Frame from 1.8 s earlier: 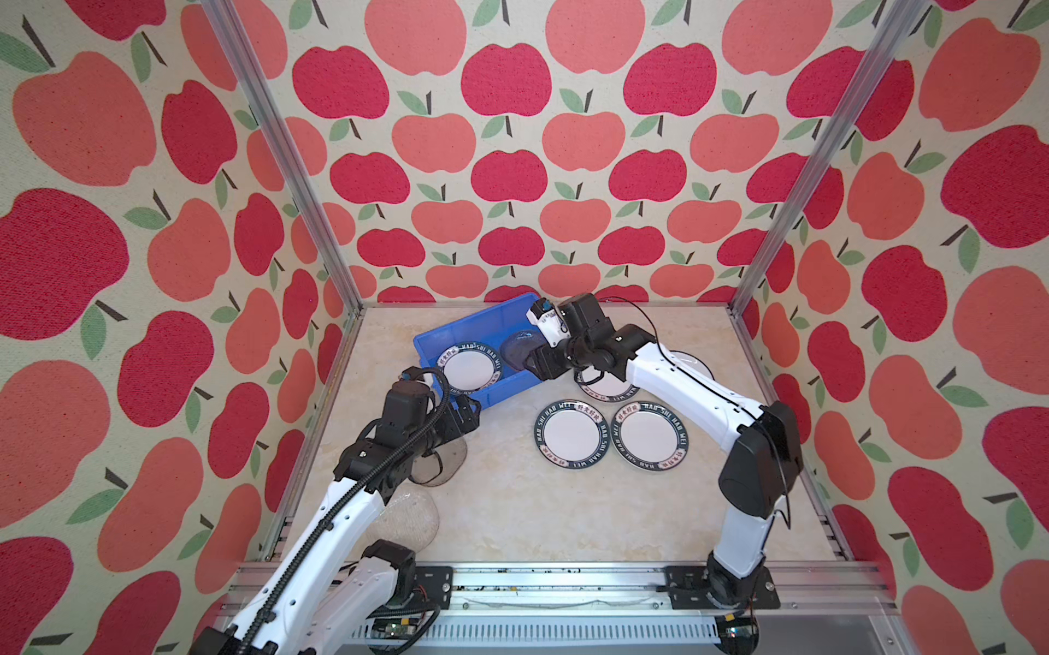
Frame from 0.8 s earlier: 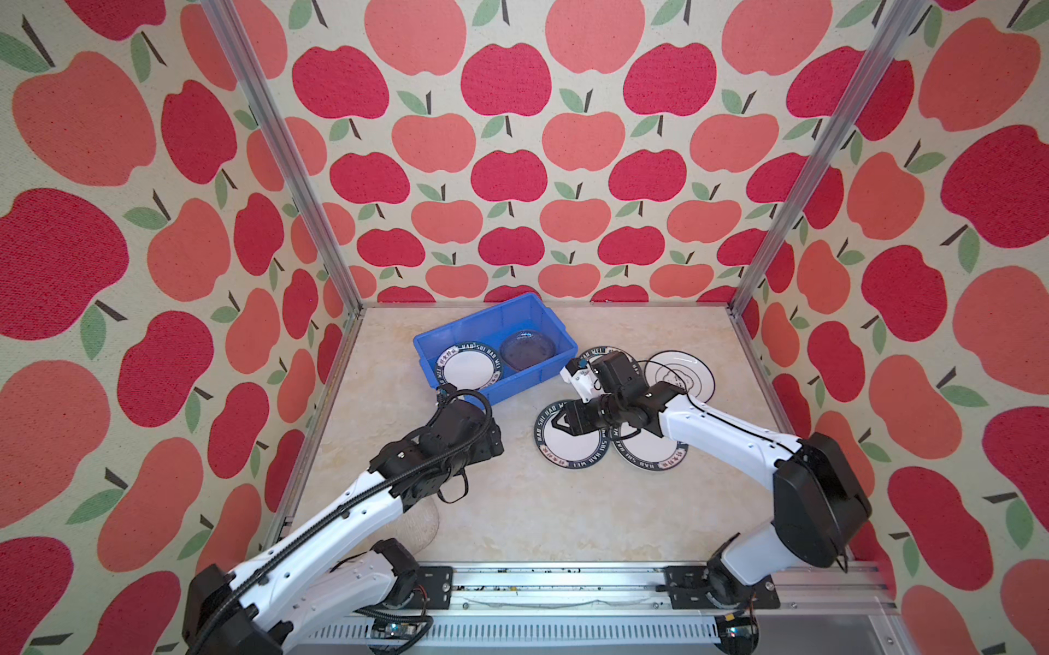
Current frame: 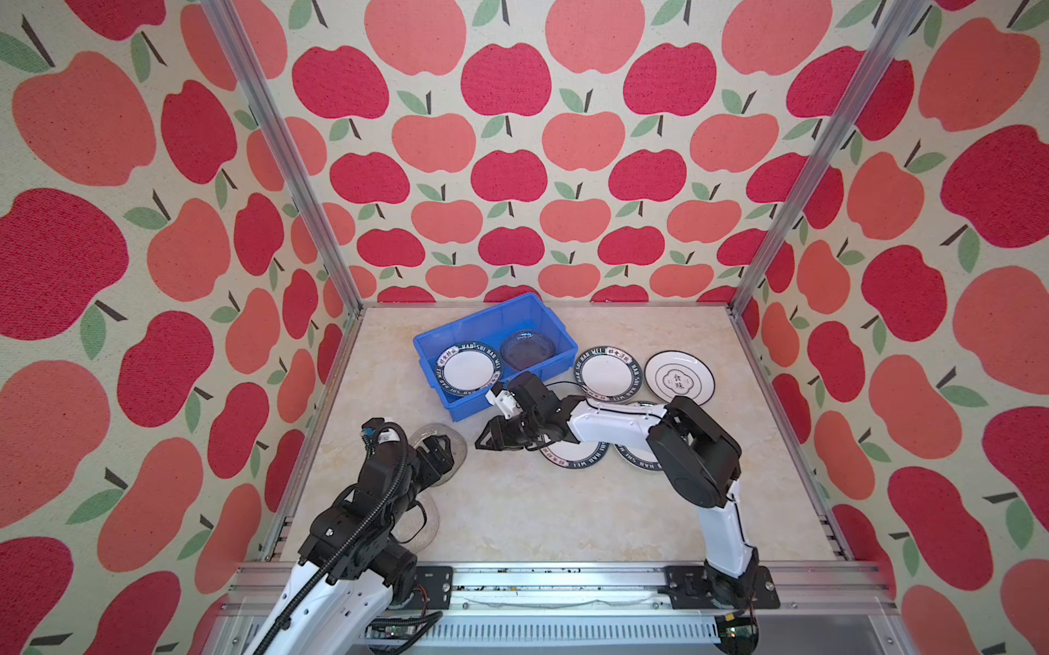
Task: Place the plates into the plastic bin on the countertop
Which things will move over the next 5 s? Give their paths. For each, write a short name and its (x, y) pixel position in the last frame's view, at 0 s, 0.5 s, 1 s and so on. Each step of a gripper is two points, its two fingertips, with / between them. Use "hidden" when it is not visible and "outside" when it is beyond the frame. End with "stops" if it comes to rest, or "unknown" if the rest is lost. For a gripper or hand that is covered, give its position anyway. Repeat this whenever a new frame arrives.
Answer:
clear glass plate: (403, 521) (403, 521) (403, 521) (403, 521) (403, 521) (403, 521) (405, 520) (415, 497) (440, 447) (475, 402) (478, 390)
left gripper: (444, 436)/(454, 462) (441, 440)/(451, 467) (431, 433)/(441, 463) (413, 434)/(422, 468) (396, 446)/(403, 486) (397, 456)/(404, 495) (402, 454)/(409, 492) (416, 433)/(423, 470) (434, 406)/(441, 435) (449, 396)/(453, 410) (450, 394)/(454, 402)
right gripper: (477, 439)/(487, 450) (459, 437)/(465, 450) (445, 471)/(451, 487) (441, 496)/(447, 514) (445, 503)/(448, 520) (434, 505)/(438, 519) (430, 507)/(434, 517) (444, 482)/(447, 491) (471, 432)/(474, 440) (505, 394)/(507, 402) (506, 384)/(508, 392)

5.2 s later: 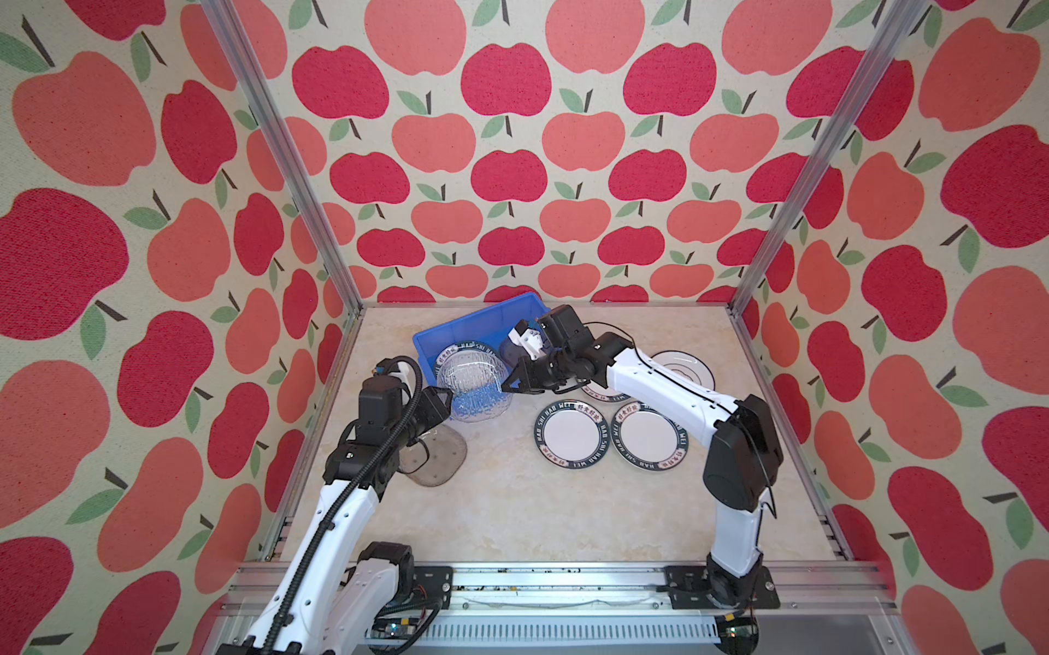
clear glass plate: (475, 388) (478, 376) (481, 365) (500, 337) (519, 336) (523, 346) stops
left gripper: (449, 393)/(452, 401) (451, 382)/(454, 390) (453, 371)/(456, 379) (473, 342)/(476, 349) (499, 338)/(502, 344) (508, 345)/(509, 352) (510, 341)/(507, 354) (512, 335)/(507, 352) (505, 341)/(507, 360) (469, 414)/(470, 444) (456, 439)/(457, 468)
right gripper: (503, 383)/(505, 391) (518, 370)/(521, 382) (532, 356)/(536, 372) (572, 330)/(579, 345) (585, 330)/(592, 345) (587, 335)/(593, 350) (586, 334)/(592, 348) (576, 339)/(584, 354) (531, 382)/(542, 398) (489, 442)/(503, 457) (470, 450)/(480, 464)

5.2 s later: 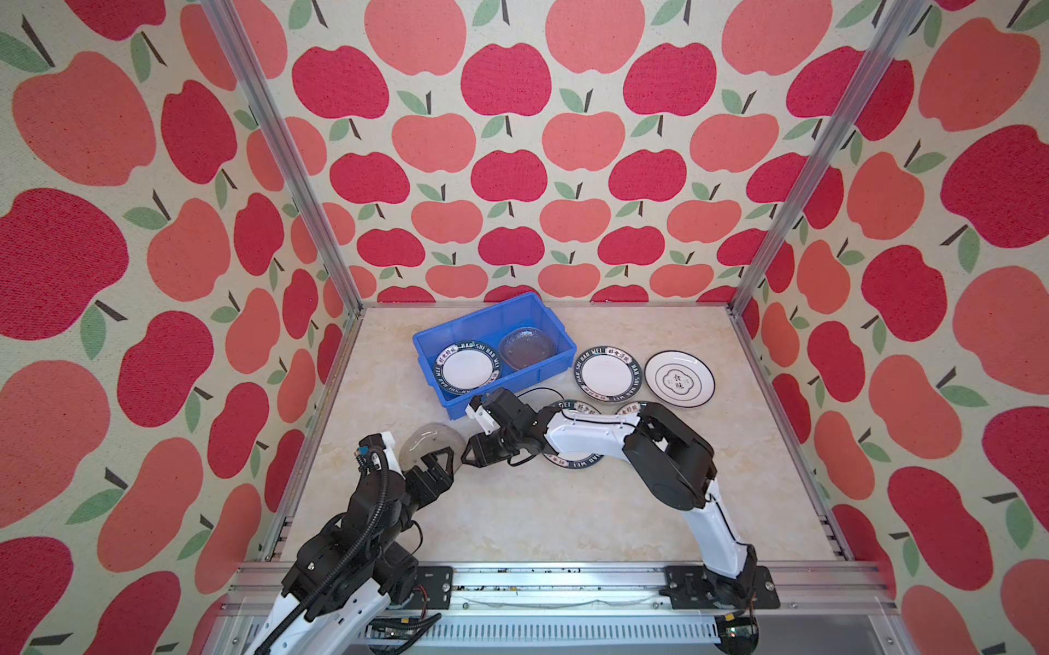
smoky glass plate: (433, 454) (433, 454) (442, 457) (451, 460) (470, 463) (493, 466) (505, 464) (505, 457) (505, 441) (500, 401) (508, 380)
left gripper: (451, 449)/(452, 478) (444, 454)/(446, 485) (445, 454)/(447, 484) (446, 455)/(449, 483) (458, 452)/(457, 481) (473, 448)/(468, 478) (481, 447)/(472, 477) (479, 449)/(471, 476) (477, 438)/(473, 458) (472, 411)/(475, 419) (484, 389)/(487, 396)
right gripper: (462, 454)/(470, 467) (457, 444)/(462, 454) (468, 444)/(473, 453) (480, 444)/(483, 452) (498, 443)/(502, 451) (519, 441)/(523, 449) (530, 436)/(536, 445) (531, 429)/(539, 441) (542, 412)/(554, 428) (566, 370)/(579, 390) (575, 344)/(589, 361)

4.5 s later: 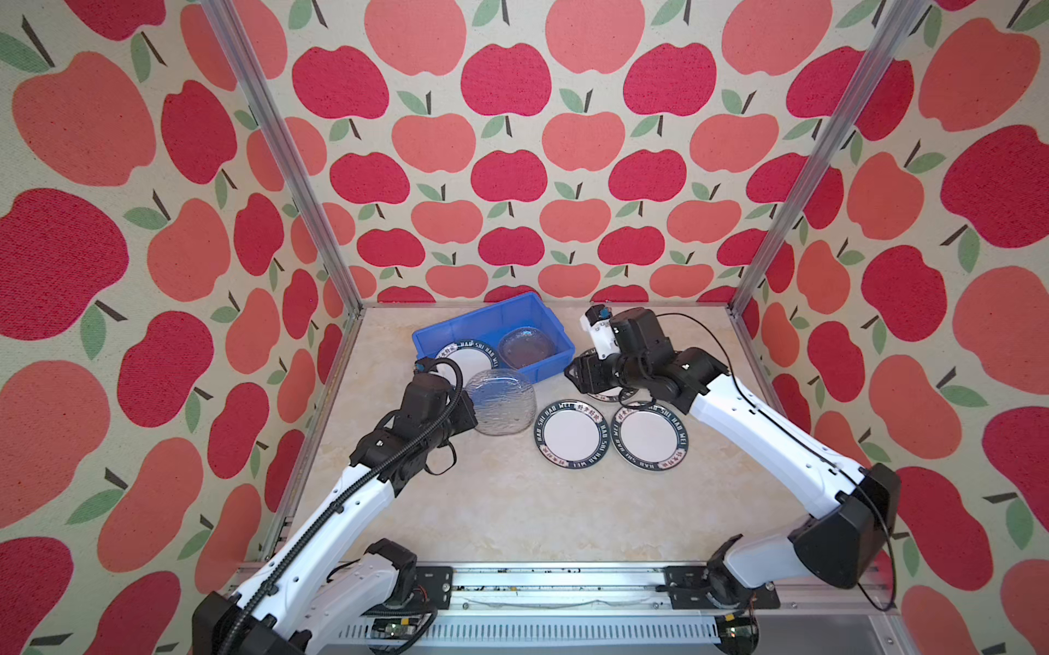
smoky glass plate: (500, 401) (508, 380) (516, 360) (524, 339) stops
left gripper: (472, 411)/(475, 419) (484, 389)/(487, 396) (495, 366)/(498, 373) (506, 344)/(510, 350) (506, 344)/(510, 350) (516, 347)/(511, 359) (524, 331)/(511, 349) (528, 333)/(512, 352) (532, 335)/(513, 355) stops
right gripper: (566, 370)/(579, 390) (575, 344)/(589, 361) (584, 318)/(599, 333) (593, 291)/(610, 305) (592, 293)/(608, 306) (592, 291)/(608, 305) (590, 291)/(606, 305) (586, 295)/(602, 308) (581, 299)/(597, 312) (585, 300)/(601, 313) (590, 300)/(605, 313)

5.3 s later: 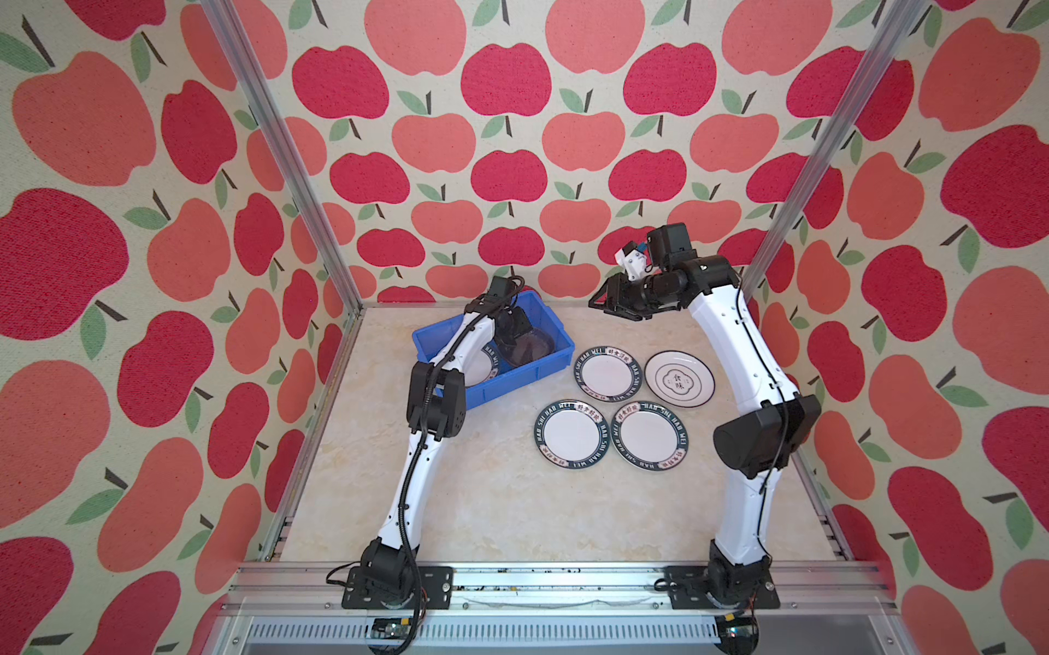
white plate with green lettered rim: (572, 434) (572, 434) (572, 434) (572, 434) (572, 434) (572, 434) (560, 440) (536, 436) (525, 435) (508, 411) (474, 357)
left gripper: (531, 331)/(511, 355) (544, 314)/(541, 334) (568, 413)/(565, 440) (532, 449)/(532, 471) (538, 438)/(538, 452) (541, 434)/(541, 446) (526, 440)/(526, 448) (498, 444)/(498, 450) (489, 443)/(489, 454) (475, 437)/(477, 456) (458, 428)/(462, 452)
right gripper: (590, 300)/(605, 313) (588, 344)/(601, 364) (598, 416)/(613, 437) (598, 443)/(611, 461) (597, 441)/(608, 458) (600, 437)/(610, 454) (595, 427)/(605, 443) (575, 426)/(585, 439) (562, 421)/(566, 429) (545, 398)/(548, 405) (510, 346)/(512, 352)

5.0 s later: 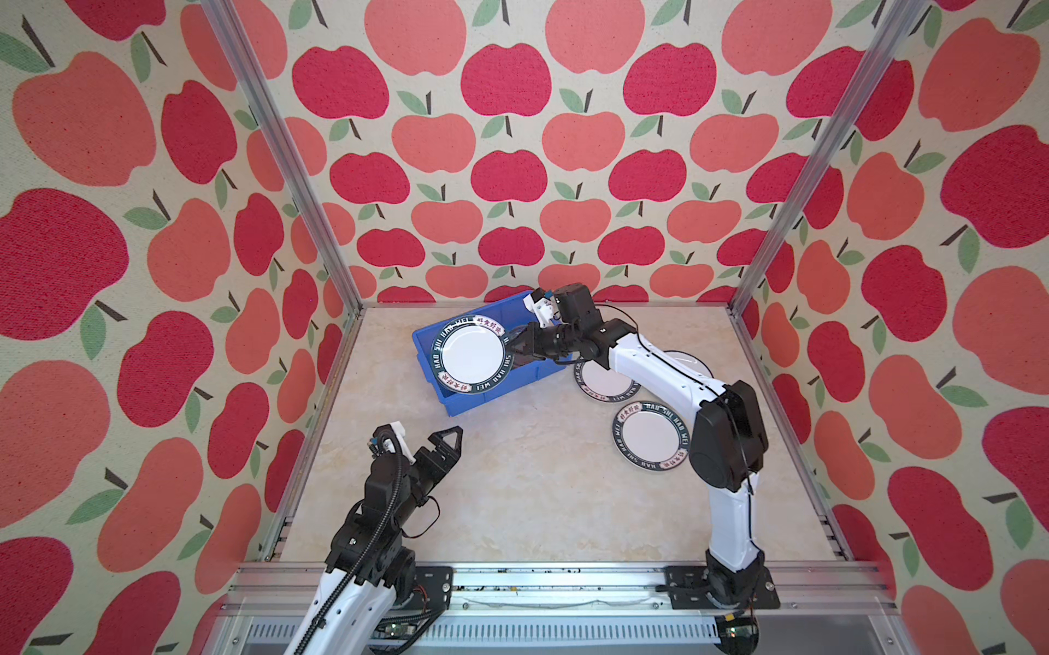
white plate with green lettered rim: (472, 354) (469, 323) (470, 350) (470, 358) stops
left gripper: (457, 427)/(461, 452) (446, 406)/(454, 426) (425, 391)/(429, 413) (431, 389)/(442, 407) (440, 389)/(455, 401) (459, 389)/(473, 401) (489, 387)/(495, 408) (539, 406)/(542, 431) (594, 423)/(595, 449) (612, 424)/(612, 449) (625, 428)/(625, 450)
right gripper: (508, 342)/(510, 349) (503, 313)/(505, 319) (500, 339)/(502, 346) (495, 343)/(498, 351) (488, 349)/(494, 358) (491, 345)/(500, 358) (507, 330)/(518, 346) (558, 365)/(568, 386) (628, 408)/(639, 432) (646, 414)/(660, 439) (662, 411)/(676, 436)

